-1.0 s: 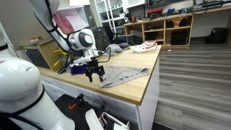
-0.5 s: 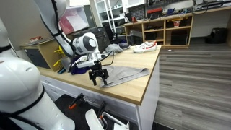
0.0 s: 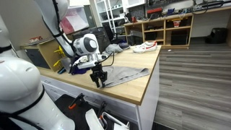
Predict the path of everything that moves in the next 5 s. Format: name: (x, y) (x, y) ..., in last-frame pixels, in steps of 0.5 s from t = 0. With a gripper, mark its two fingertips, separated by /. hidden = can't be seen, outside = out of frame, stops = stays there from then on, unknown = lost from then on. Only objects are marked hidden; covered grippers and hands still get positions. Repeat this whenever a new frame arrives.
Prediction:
grey towel: (118, 75) (118, 75) (119, 75) (119, 75) (119, 75) (119, 74) (120, 71) (121, 70) (122, 68) (122, 70) (122, 70)
gripper: (104, 87)/(99, 87) (102, 87)/(102, 87) (102, 86)/(102, 86) (102, 83)/(102, 83) (105, 74)/(104, 74) (111, 61)/(111, 61) (116, 53)/(116, 53) (121, 48)/(121, 48) (123, 42)/(122, 42) (126, 39)/(121, 41) (123, 42)/(116, 43)

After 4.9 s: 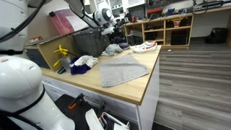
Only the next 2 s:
gripper: (124, 41)/(117, 42) (120, 42)/(112, 43) (111, 36)/(103, 38) (109, 30)/(101, 32) (108, 24)/(99, 27)

